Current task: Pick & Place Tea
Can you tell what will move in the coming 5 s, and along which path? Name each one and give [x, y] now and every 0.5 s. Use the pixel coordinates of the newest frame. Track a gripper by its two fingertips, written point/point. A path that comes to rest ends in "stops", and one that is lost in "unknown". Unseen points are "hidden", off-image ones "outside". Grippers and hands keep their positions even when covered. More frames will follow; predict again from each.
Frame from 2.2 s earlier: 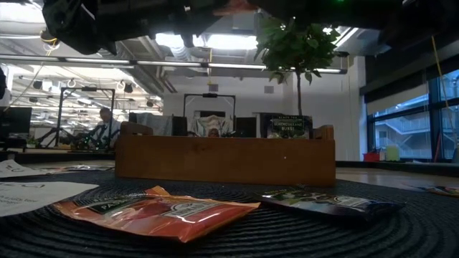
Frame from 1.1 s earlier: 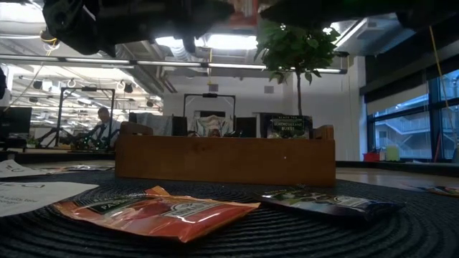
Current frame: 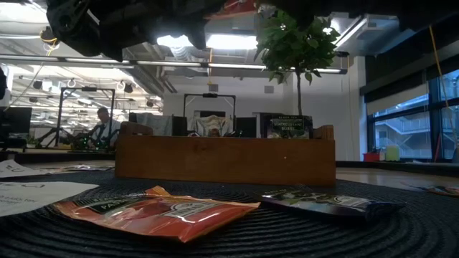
orange peach tea packet: [233, 3] [233, 3] [232, 6] [232, 10] [235, 30] [238, 51] [240, 71] [234, 91] [228, 110] [224, 127] [227, 134]
robot's left gripper: outside outside outside outside [237, 4]/[237, 4] [239, 39]/[239, 39] [237, 79]/[237, 79] [232, 100]/[232, 100] [223, 128]/[223, 128] stops
robot's right gripper: outside outside outside outside outside/[280, 14] [321, 62]/[315, 75] [321, 88]/[319, 94] [326, 101]/[325, 106] stops

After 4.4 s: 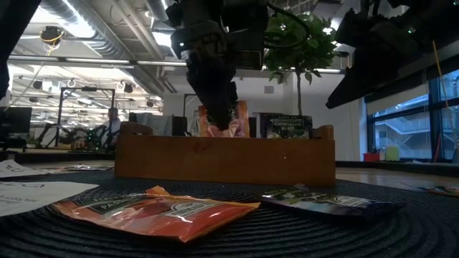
orange peach tea packet: [224, 126] [226, 133] [229, 139] stops
robot's left gripper: [223, 128]/[223, 127] [224, 128]/[224, 128] [225, 131]/[224, 129] [227, 88]/[226, 83] [258, 59]/[255, 54] [248, 62]/[243, 54] [250, 61]/[245, 52] [251, 64]/[246, 56] [251, 64]/[246, 56] [248, 66]/[243, 58] [247, 67]/[242, 59]
robot's right gripper: [326, 101]/[325, 106] [326, 101]/[325, 106] [326, 101]/[325, 106] [327, 102]/[325, 107] [377, 121]/[359, 130] [420, 184]/[386, 182] [413, 191]/[383, 187] [401, 189]/[388, 187] [394, 189]/[392, 188] [394, 193]/[393, 192] [400, 193]/[384, 191]

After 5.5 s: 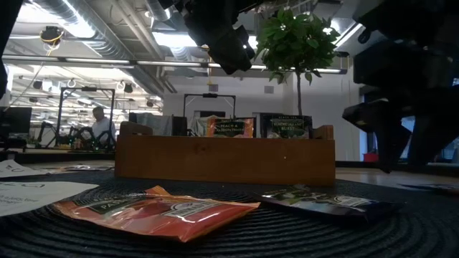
orange peach tea packet: [435, 188] [435, 187] [432, 184] [437, 182] [366, 95] [322, 44] [286, 34] [278, 29] [268, 28] [264, 29] [255, 24]
robot's left gripper: [247, 67]/[242, 59] [247, 66]/[242, 59] [247, 68]/[242, 60] [247, 68]/[242, 60] [257, 50]/[253, 42] [254, 18]/[254, 12] [252, 16]/[252, 9] [252, 20]/[252, 14] [251, 25]/[252, 20] [252, 23]/[252, 23] [231, 24]/[231, 23]
robot's right gripper: [405, 172]/[381, 171] [407, 189]/[381, 185] [396, 204]/[388, 202] [389, 184]/[388, 184] [330, 83]/[330, 83] [311, 27]/[311, 27] [282, 18]/[282, 18] [273, 14]/[273, 14] [267, 8]/[267, 8] [266, 11]/[266, 12] [279, 14]/[283, 15]

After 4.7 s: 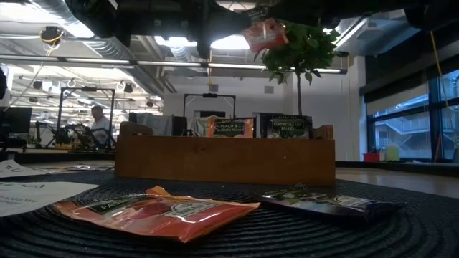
orange peach tea packet: [263, 29] [249, 20] [239, 15] [238, 17] [237, 20] [238, 23] [240, 25] [240, 24] [238, 25] [236, 68] [235, 100]
robot's left gripper: [249, 21]/[249, 21] [229, 16]/[229, 16] [227, 8]/[227, 8] [226, 12]/[226, 12] [225, 13]/[225, 13] [226, 14]/[226, 14] [227, 17]/[227, 16] [227, 17]/[227, 17] [227, 18]/[227, 18] [227, 60]/[227, 59] [227, 95]/[227, 95]
robot's right gripper: [268, 12]/[270, 13] [275, 8]/[276, 10] [273, 11]/[274, 12] outside/[267, 1] outside/[252, 7] outside outside/[245, 2] outside/[245, 2] outside/[252, 12] [293, 14]/[289, 27] [295, 21]/[291, 33]

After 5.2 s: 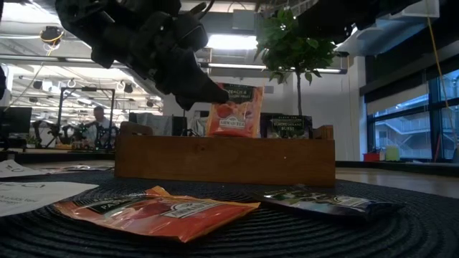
orange peach tea packet: [235, 110] [233, 116] [232, 117] [227, 143] stops
robot's left gripper: [227, 99]/[227, 99] [225, 107]/[225, 107] [227, 105]/[226, 105] [227, 105]/[227, 102] [238, 72]/[237, 66] [244, 54]/[243, 48] stops
robot's right gripper: [295, 22]/[291, 33] [297, 25]/[292, 36] [298, 29]/[293, 39] [300, 34]/[295, 44] [371, 47]/[345, 68] outside outside outside outside outside outside

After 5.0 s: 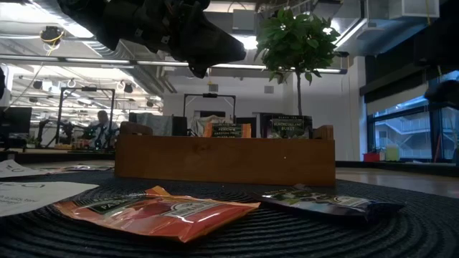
white and yellow tea packet: hidden hidden hidden hidden hidden [399, 105] [306, 84] [260, 74] [251, 74] [249, 77] [253, 80]
robot's left gripper: [244, 54]/[243, 48] [245, 54]/[243, 48] [244, 54]/[243, 48] [244, 54]/[243, 48] [244, 54]/[243, 48] [244, 54]/[243, 48] [246, 53]/[245, 46] [245, 56]/[245, 49] [245, 59]/[246, 51] [245, 57]/[246, 52] [241, 69]/[242, 64]
robot's right gripper: outside outside outside outside outside [396, 99]/[396, 99] [297, 83]/[297, 83] [265, 75]/[264, 75] [257, 68]/[257, 68] [257, 69]/[257, 69] [263, 75]/[263, 75]

